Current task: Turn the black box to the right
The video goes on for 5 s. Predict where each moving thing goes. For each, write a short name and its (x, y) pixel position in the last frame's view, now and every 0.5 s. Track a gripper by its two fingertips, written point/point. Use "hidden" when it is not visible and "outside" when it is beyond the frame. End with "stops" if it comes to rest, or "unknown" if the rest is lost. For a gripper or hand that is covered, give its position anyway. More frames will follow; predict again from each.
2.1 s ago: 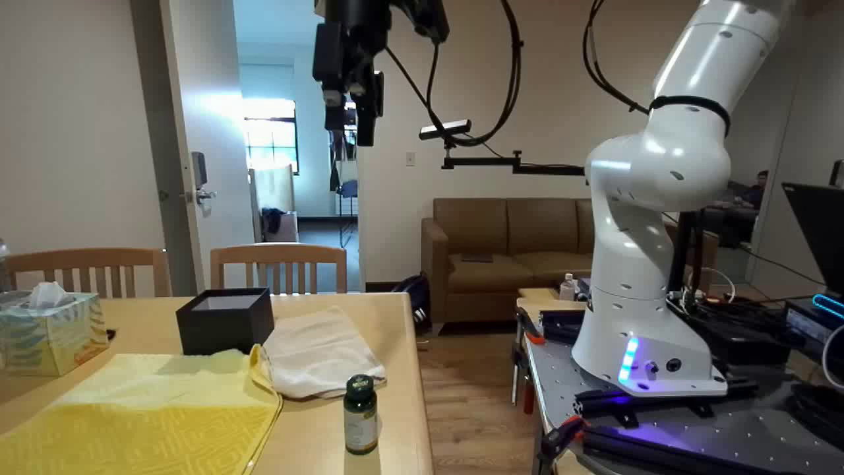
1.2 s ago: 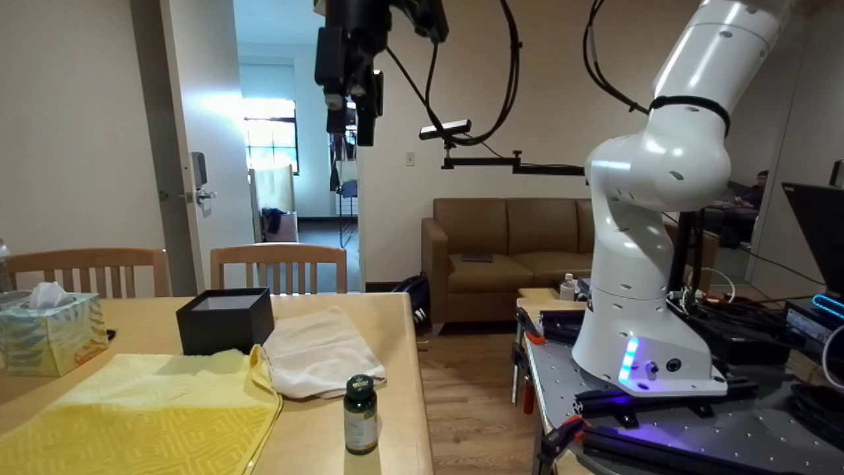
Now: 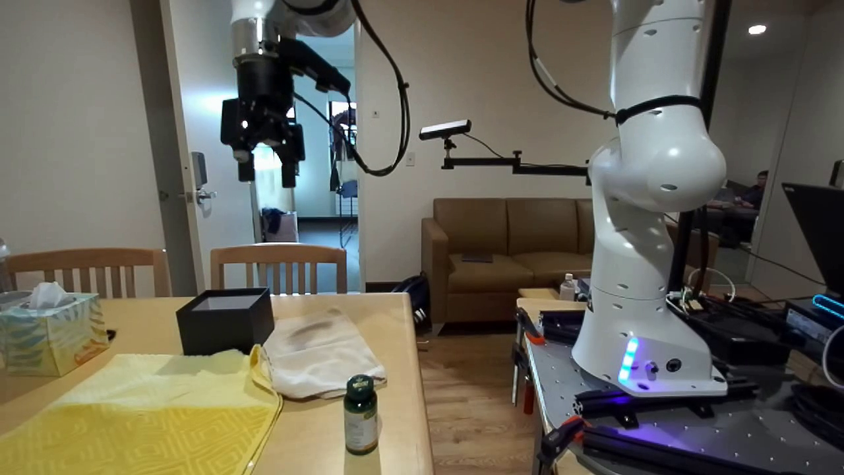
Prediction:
gripper: (289, 188)/(249, 182) (298, 237)/(264, 244) (291, 237)/(255, 244) (298, 235)/(262, 240) (265, 271)/(225, 278) (254, 288)/(212, 300) (255, 283)/(213, 297) (230, 280)/(191, 297) (239, 291)/(201, 306) (255, 315)/(221, 330) (261, 315)/(239, 328)

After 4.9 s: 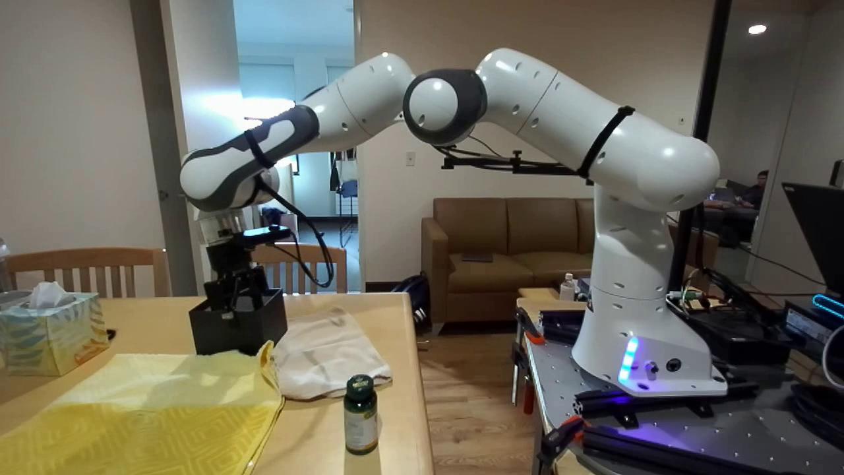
black open box: (239, 322) (239, 322) (241, 320) (235, 311) (225, 296) (213, 286) (214, 281) (246, 310) (245, 315) (233, 319) (231, 322)
gripper: (262, 314)/(237, 328) (255, 319)/(245, 325) (250, 318)/(249, 319) (245, 305)/(244, 306) (221, 288)/(220, 288) (193, 276)/(191, 276) (184, 263)/(182, 263) (212, 302)/(211, 301) (211, 319)/(207, 319) (203, 347)/(178, 342) (196, 331)/(153, 320)

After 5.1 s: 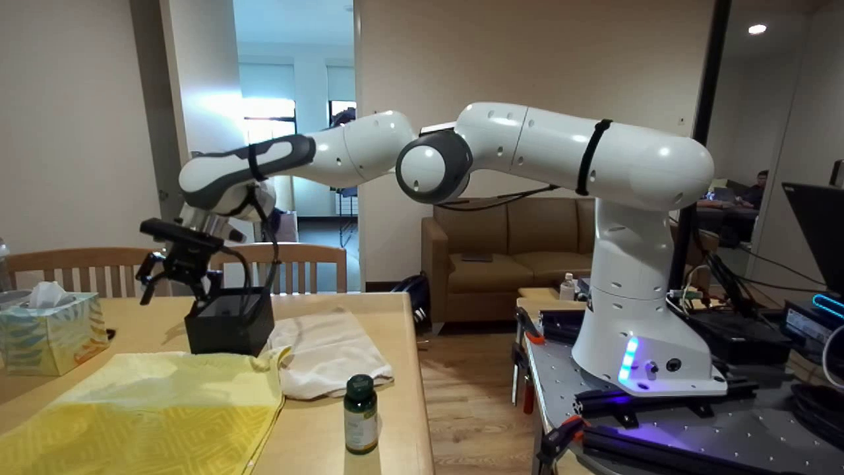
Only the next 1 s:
gripper: (192, 319)/(149, 307) (174, 226)/(125, 209) (213, 203)/(160, 195)

